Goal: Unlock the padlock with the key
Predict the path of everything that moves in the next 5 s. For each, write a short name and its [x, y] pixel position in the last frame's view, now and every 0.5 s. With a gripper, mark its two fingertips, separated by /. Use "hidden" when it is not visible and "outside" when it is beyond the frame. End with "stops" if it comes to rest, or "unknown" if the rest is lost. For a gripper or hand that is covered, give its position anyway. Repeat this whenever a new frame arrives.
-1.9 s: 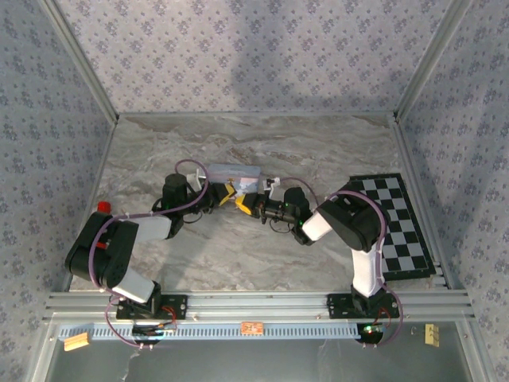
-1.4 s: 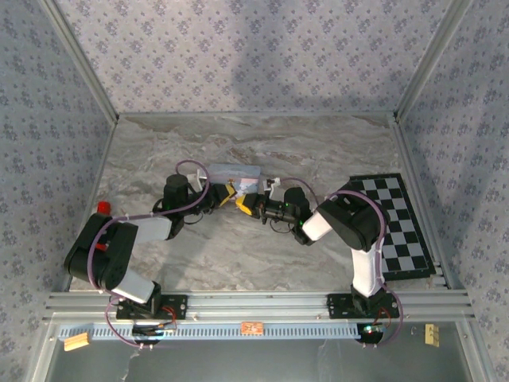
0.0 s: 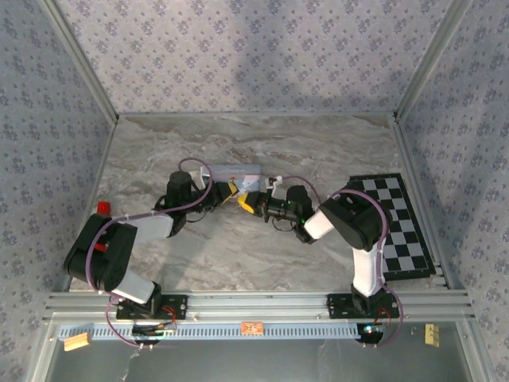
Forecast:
robot's right gripper: [240, 199]/[240, 199] [241, 198]/[241, 198] [243, 196]/[243, 196] [243, 194]/[243, 194] [242, 192]/[242, 192] [242, 192]/[242, 192] [243, 192]/[243, 193] [244, 192]/[244, 192] [244, 188]/[244, 188] [244, 190]/[244, 190] [247, 196]/[248, 199]

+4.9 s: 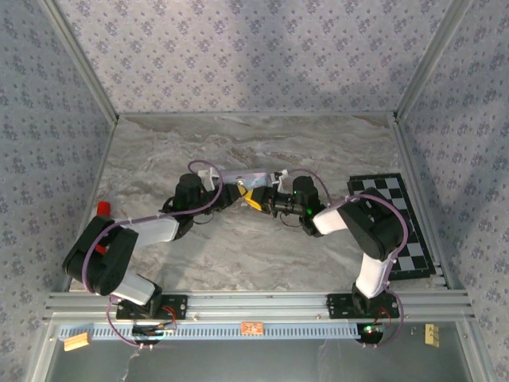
small black padlock: [243, 189] [243, 196] [243, 203] [244, 208] [245, 207] [247, 205] [248, 204] [248, 204] [245, 207] stops
small silver key: [246, 197] [246, 203] [247, 210] [248, 215] [250, 213] [252, 212] [253, 211] [251, 211] [248, 215] stops
robot's left gripper: [243, 192]/[244, 191] [243, 209]/[245, 208] [244, 210]/[245, 209] [244, 212]/[245, 210] [244, 210]/[245, 209] [247, 207]/[248, 206] [248, 210]/[250, 208] [248, 208]/[249, 207] [244, 210]/[245, 209] stops
robot's right gripper: [246, 195]/[247, 197] [251, 188]/[253, 192] [252, 207]/[255, 210] [247, 214]/[250, 217] [249, 214]/[249, 215] [252, 211]/[252, 211] [263, 203]/[267, 210] [269, 209]/[281, 208] [263, 234]/[277, 219] [246, 235]/[256, 220] [247, 226]/[255, 216]

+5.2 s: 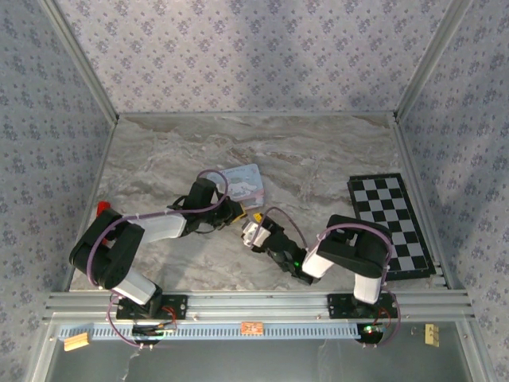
small silver key: [246, 217] [246, 217] [246, 217] [246, 217] [246, 217] hidden [247, 216] [246, 216] [244, 218] [237, 223] [225, 228]
robot's left gripper: [242, 214]/[244, 212] [242, 214]/[244, 212] [242, 214]/[244, 213] [243, 214]/[244, 213] [243, 214]/[244, 213] [243, 214]/[244, 213] [244, 211]/[246, 210] [245, 210]/[246, 209] [244, 212]/[246, 210] [234, 219]/[236, 218] [222, 221]/[224, 220]
robot's right gripper: [248, 224]/[255, 215] [246, 226]/[252, 218] [247, 224]/[251, 218] [245, 222]/[249, 218] [247, 221]/[250, 218] [248, 221]/[249, 219] [249, 218]/[251, 217] [249, 218]/[250, 217] [249, 220]/[250, 219] [244, 229]/[255, 223] [258, 219]/[271, 212]

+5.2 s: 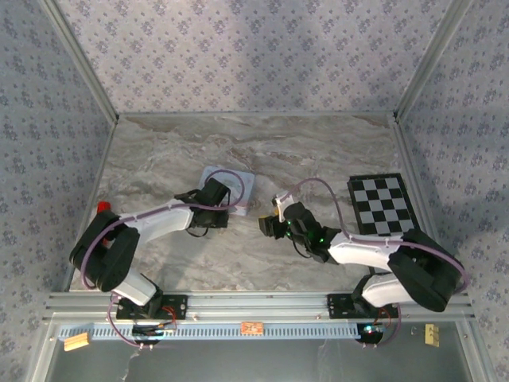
robot's left gripper: [218, 219]/[221, 219] [222, 214]/[224, 215] [222, 219]/[232, 220] [192, 198]/[208, 195] [187, 185]/[203, 179] [196, 186]/[212, 180] [199, 200]/[215, 193] [204, 205]/[219, 197] [206, 207]/[220, 197] stops
robot's right gripper: [262, 217]/[275, 211] [269, 211]/[284, 205] [271, 210]/[285, 205] [272, 210]/[285, 206] [257, 217]/[269, 214] [244, 213]/[256, 211] [247, 206]/[257, 206] [244, 223]/[253, 222] [239, 221]/[247, 220] [234, 215]/[240, 215] [232, 212]/[237, 212]

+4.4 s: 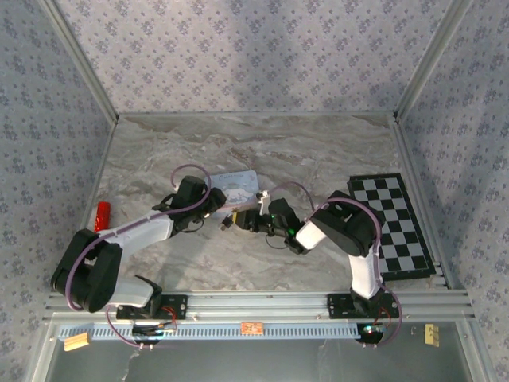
light blue tin box: [233, 192] [232, 191] [231, 190] [231, 190] [231, 190] [230, 190] [230, 189] [228, 187] [231, 180] [241, 166] [247, 156]
small black padlock: [228, 220] [229, 218] [229, 217] [229, 217] [230, 217] [232, 216] [235, 214] [238, 210] [248, 208] [266, 211] [283, 216]
small silver key: [223, 228] [223, 226] [223, 225] [223, 224] [223, 224] [225, 223] [228, 221] [231, 218] [240, 216] [259, 218] [277, 224]
robot's left gripper: [207, 209]/[221, 198] [207, 209]/[221, 198] [206, 208]/[220, 197] [206, 210]/[219, 198] [206, 210]/[219, 198] [206, 210]/[219, 198] [207, 210]/[219, 198] [209, 213]/[221, 200] [210, 212]/[222, 199] [215, 186]/[228, 178] [226, 163]/[241, 158]
robot's right gripper: [234, 216]/[241, 216] [233, 212]/[237, 212] [232, 210]/[234, 210] [234, 211]/[236, 211] [235, 212]/[236, 212] [240, 211]/[241, 211] [243, 208]/[243, 208] [245, 204]/[245, 204] [251, 200]/[251, 200] [273, 206]/[273, 206] [295, 206]/[295, 206]

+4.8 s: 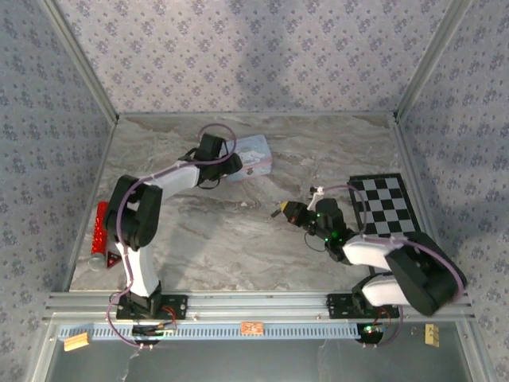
small black padlock: [278, 212] [292, 223] [306, 235] [314, 240] [311, 235] [309, 230] [308, 227] stops
small silver key: [270, 219] [286, 231] [301, 244] [309, 250] [307, 245] [305, 240] [304, 236] stops
robot's left gripper: [223, 171]/[237, 165] [226, 161]/[243, 156] [206, 162]/[228, 158] [183, 190]/[208, 186] [175, 200]/[201, 195] [175, 200]/[200, 195] [174, 201]/[200, 196] [174, 201]/[200, 196] [166, 191]/[193, 185] [136, 192]/[165, 178] [132, 184]/[162, 179]
robot's right gripper: [284, 205]/[284, 205] [308, 213]/[308, 213] [316, 229]/[316, 229] [317, 233]/[317, 233] [312, 226]/[312, 226] [310, 218]/[310, 218] [308, 215]/[308, 215] [309, 211]/[318, 214] [311, 184]/[335, 189] [324, 179]/[354, 177] [344, 185]/[374, 187]

